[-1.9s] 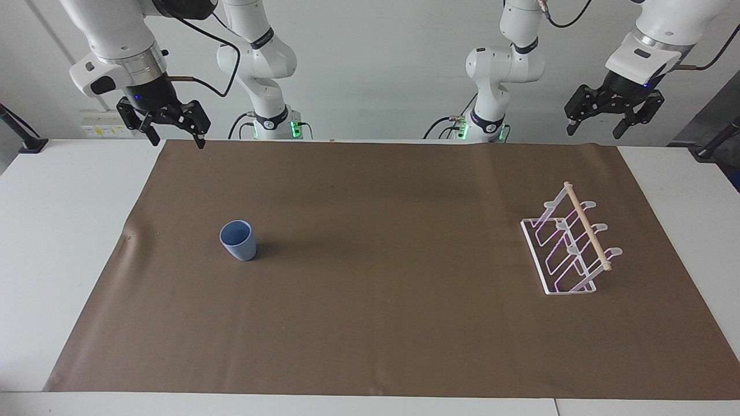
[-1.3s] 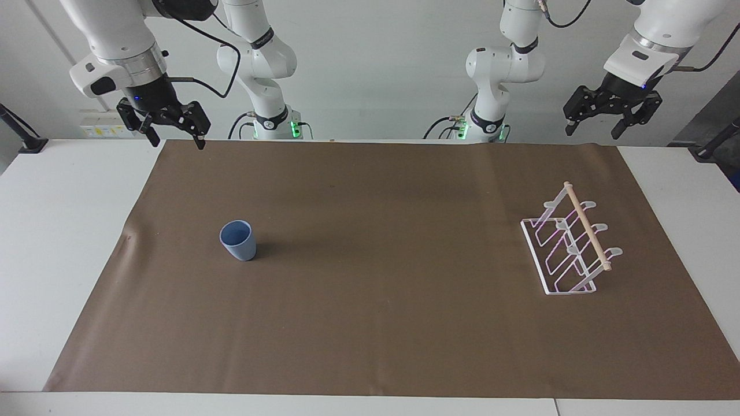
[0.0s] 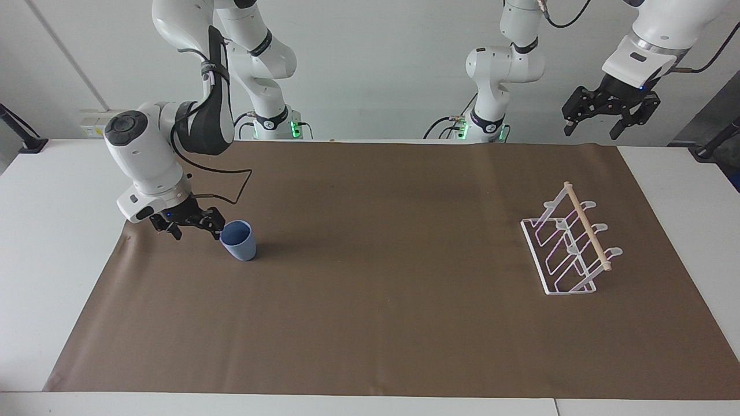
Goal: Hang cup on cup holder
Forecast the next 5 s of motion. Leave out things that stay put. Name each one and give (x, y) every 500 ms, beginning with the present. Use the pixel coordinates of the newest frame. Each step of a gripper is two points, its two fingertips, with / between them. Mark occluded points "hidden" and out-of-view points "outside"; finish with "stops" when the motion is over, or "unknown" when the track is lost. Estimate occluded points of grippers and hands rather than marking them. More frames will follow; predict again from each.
blue cup: (238, 240) (238, 240) (238, 241) (243, 240) (268, 222) (301, 192) (332, 170) (386, 156) (408, 158) stops
robot's left gripper: (571, 133)/(614, 135) (571, 133)/(614, 135) (571, 133)/(614, 135) (571, 133)/(614, 135) (571, 133)/(614, 135) (571, 133)/(614, 135) (570, 133)/(613, 135) (558, 131)/(599, 134) (517, 131)/(546, 129) (472, 137)/(481, 121) (465, 146)/(456, 119)
robot's right gripper: (190, 239)/(224, 238) (203, 242)/(235, 240) (216, 244)/(226, 243) (227, 243)/(228, 243) (244, 223)/(246, 223) (282, 193)/(284, 192) (323, 169)/(324, 168) (372, 168)/(372, 166) (397, 166)/(397, 165) stops

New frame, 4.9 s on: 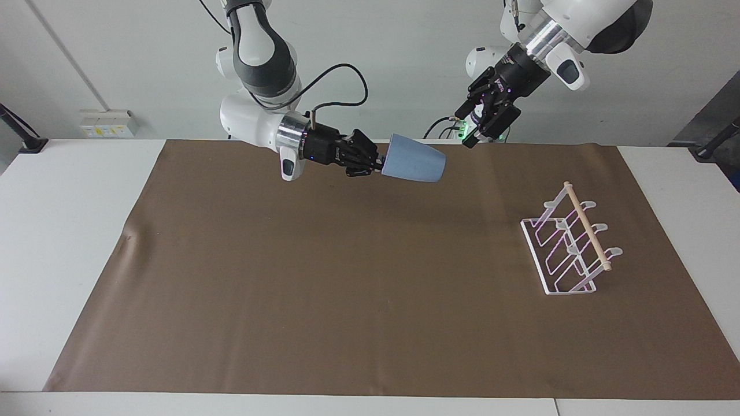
blue cup: (413, 159) (416, 155) (416, 155) (415, 156) (414, 156) (413, 157) (412, 157) (415, 160) (433, 171) (459, 186) (508, 203)
robot's left gripper: (467, 144)/(460, 120) (448, 164)/(438, 132) (436, 168)/(425, 134) (428, 171)/(419, 137) (427, 182)/(418, 147) (425, 180)/(417, 150) (424, 179)/(417, 150) (424, 178)/(418, 151) (439, 185)/(434, 160) (478, 200)/(471, 177) (534, 211)/(526, 189)
robot's right gripper: (395, 168)/(396, 167) (398, 164)/(398, 163) (398, 164)/(398, 163) (398, 165)/(398, 163) (397, 165)/(398, 164) (395, 166)/(396, 165) (395, 167)/(396, 164) (394, 170)/(397, 160) (380, 179)/(388, 157) (336, 200)/(358, 183) (284, 212)/(317, 203)

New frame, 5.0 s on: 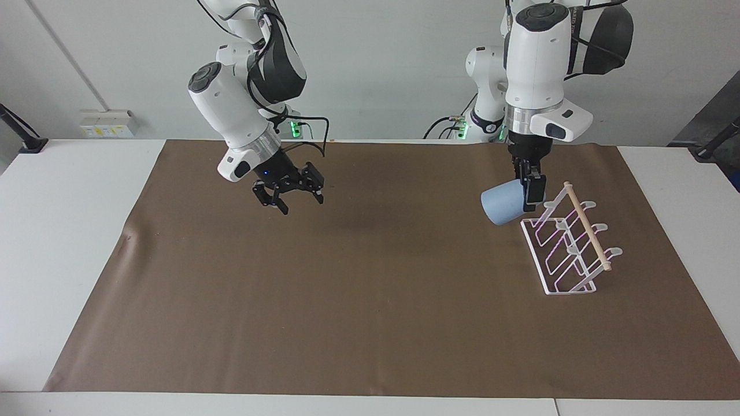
blue cup: (506, 202) (541, 212) (562, 222) (587, 237) (584, 239) (579, 242) (576, 244) (572, 249) (560, 263) stops
robot's left gripper: (532, 210)/(524, 189) (594, 225)/(581, 205) (610, 239)/(601, 217) (607, 246)/(601, 223) (602, 250)/(598, 228) (598, 253)/(595, 231) (593, 254)/(591, 232) (594, 254)/(591, 230) (593, 253)/(591, 227) (578, 249)/(585, 222) (563, 242)/(573, 215)
robot's right gripper: (286, 212)/(319, 202) (249, 207)/(287, 203) (215, 176)/(256, 174) (191, 156)/(234, 155) (144, 140)/(184, 144) (152, 143)/(193, 147) (155, 144)/(196, 148) (165, 151)/(206, 154) stops

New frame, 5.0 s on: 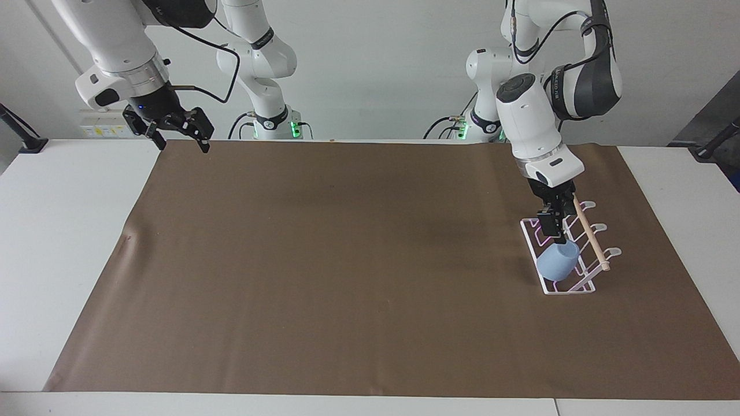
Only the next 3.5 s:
robot's left gripper: (564, 242)/(574, 216) (542, 230)/(559, 205) (542, 218)/(566, 196) (551, 204)/(580, 187) (553, 175)/(590, 168) (563, 151)/(604, 151) (560, 149)/(599, 145) (562, 144)/(604, 149)

